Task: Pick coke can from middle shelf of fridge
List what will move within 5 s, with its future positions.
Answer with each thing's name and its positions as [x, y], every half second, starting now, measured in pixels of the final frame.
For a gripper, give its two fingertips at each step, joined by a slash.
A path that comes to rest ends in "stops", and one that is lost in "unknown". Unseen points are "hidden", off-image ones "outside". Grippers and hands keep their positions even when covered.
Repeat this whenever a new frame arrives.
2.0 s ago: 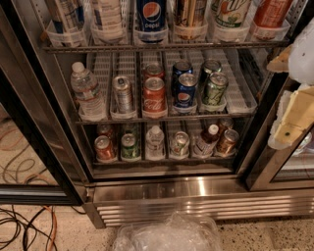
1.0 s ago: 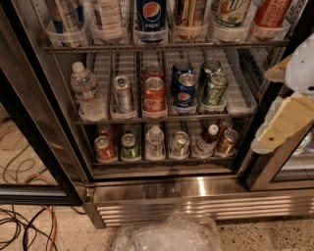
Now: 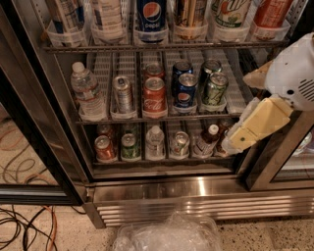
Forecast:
robot gripper with yellow fingers: [225, 147]/[243, 79] [183, 156]/[212, 97] [146, 167]/[189, 121] [122, 174]/[176, 137] [118, 167]/[175, 133] [111, 166]/[170, 137] [98, 169]/[159, 150] [94, 164]/[160, 148] [98, 152]/[167, 140] [99, 147]/[169, 136] [102, 140]/[171, 132]

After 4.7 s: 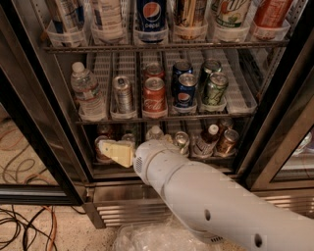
robot gripper with yellow fingers: [100, 145]/[169, 135] [103, 138]/[172, 131] [105, 131]/[176, 127] [108, 124]/[175, 123] [112, 121]/[169, 122] [120, 118]/[166, 119] [124, 114]/[167, 115] [124, 111]/[170, 112] [127, 110]/[172, 110] [127, 109]/[172, 109] [129, 108]/[172, 107]

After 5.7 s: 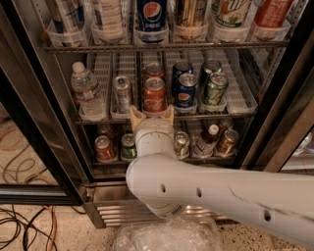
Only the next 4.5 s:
red Coca-Cola can: [155, 96] [155, 96] [155, 96] [155, 96] [155, 96] [155, 95] [156, 94] [158, 93] [159, 92] [161, 91]
red Coca-Cola can: [154, 80] [154, 80] [154, 80] [154, 80] [154, 80] [154, 80] [154, 80] [154, 81] [154, 86] [153, 91]
robot gripper with yellow fingers: [132, 106]/[172, 105] [134, 103]/[173, 103] [136, 100]/[174, 100] [138, 97]/[174, 97] [137, 95]/[174, 96] [140, 95]/[170, 95] [142, 93]/[171, 93] [143, 91]/[173, 92] [144, 91]/[175, 93] [145, 92]/[177, 94]

